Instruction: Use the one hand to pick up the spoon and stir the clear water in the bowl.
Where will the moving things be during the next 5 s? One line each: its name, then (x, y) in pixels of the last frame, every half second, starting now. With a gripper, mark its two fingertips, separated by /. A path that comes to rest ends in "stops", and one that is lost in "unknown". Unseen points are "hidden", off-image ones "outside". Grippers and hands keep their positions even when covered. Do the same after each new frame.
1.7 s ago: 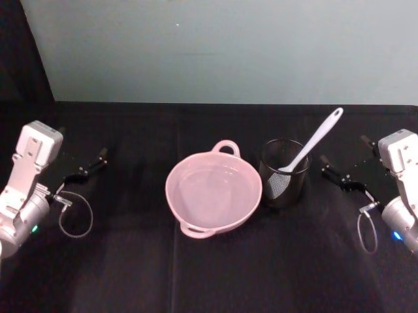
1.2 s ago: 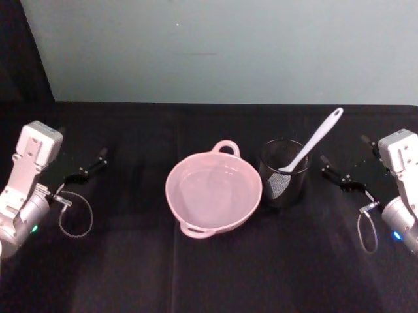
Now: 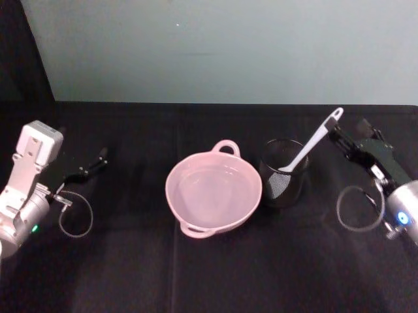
white silicone spoon: (304, 154) (304, 154) (303, 154) (303, 152) (302, 140) (299, 118) (298, 100) (298, 100) (282, 101) (222, 116) (207, 146)
robot's right gripper: (327, 121)/(358, 123) (319, 112)/(341, 121) (325, 117)/(335, 122) (328, 114)/(332, 115) (322, 98)/(326, 98) (306, 67)/(311, 65) (305, 46)/(309, 44) (305, 48)/(310, 46) (288, 45)/(293, 42) (206, 73)/(210, 70) (193, 116)/(197, 112)

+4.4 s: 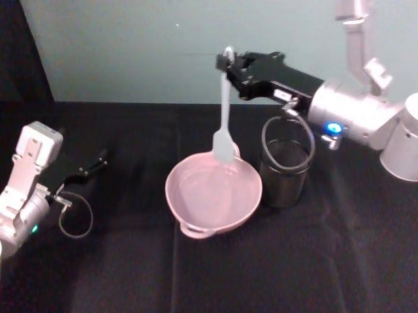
white silicone spoon: (225, 110) (210, 140) (202, 152) (214, 144) (224, 148) (212, 146) (201, 143) (227, 145) (225, 157) (207, 155) (220, 152)
robot's right gripper: (216, 63)/(220, 60) (194, 111)/(198, 107) (186, 113)/(189, 110) (209, 102)/(213, 99) (216, 120)/(220, 117) (187, 123)/(191, 119) (196, 102)/(200, 99) (231, 99)/(235, 96) (232, 118)/(235, 115) (207, 113)/(211, 111) (215, 101)/(219, 99)

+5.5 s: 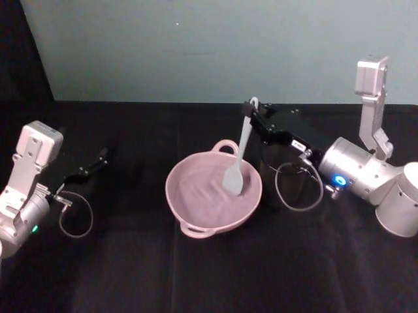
white silicone spoon: (241, 150) (225, 149) (209, 147) (230, 143) (237, 153) (211, 160) (201, 148) (221, 144) (233, 148) (216, 154) (207, 150)
robot's right gripper: (244, 109)/(248, 107) (224, 119)/(227, 116) (205, 108)/(209, 106) (234, 99)/(238, 97) (242, 112)/(246, 110) (208, 121)/(211, 118) (195, 105)/(198, 102) (224, 97)/(228, 94) (241, 107)/(244, 105) (212, 117)/(215, 114) (194, 105)/(198, 102)

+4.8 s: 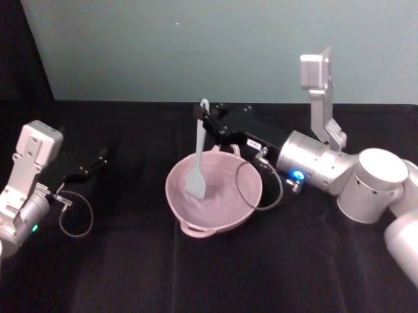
white silicone spoon: (199, 152) (220, 146) (226, 149) (209, 159) (202, 149) (227, 144) (223, 154) (208, 149) (234, 126) (296, 99) (294, 123)
robot's right gripper: (195, 111)/(199, 108) (214, 99)/(218, 96) (234, 108)/(237, 105) (201, 120)/(205, 117) (194, 108)/(197, 105) (229, 102)/(233, 100) (216, 119)/(220, 115) (200, 115)/(204, 112) (220, 63)/(225, 59) (291, 54)/(296, 50) (297, 82)/(302, 80)

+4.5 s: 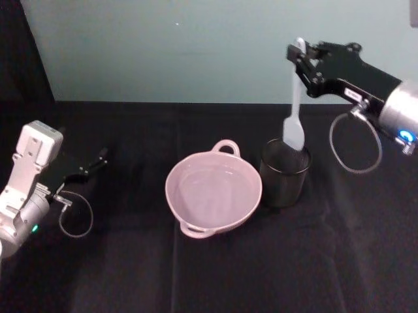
white silicone spoon: (296, 99) (294, 123) (294, 142) (299, 148) (297, 151) (298, 152) (303, 154) stops
robot's right gripper: (291, 54)/(296, 50) (297, 82)/(302, 80) (311, 99)/(314, 99) (319, 105)/(322, 105) (315, 110)/(318, 110) (313, 111)/(320, 111) (316, 125)/(335, 126) (333, 153)/(364, 151) (344, 149)/(381, 139) (312, 159)/(345, 145) (325, 150)/(361, 138)

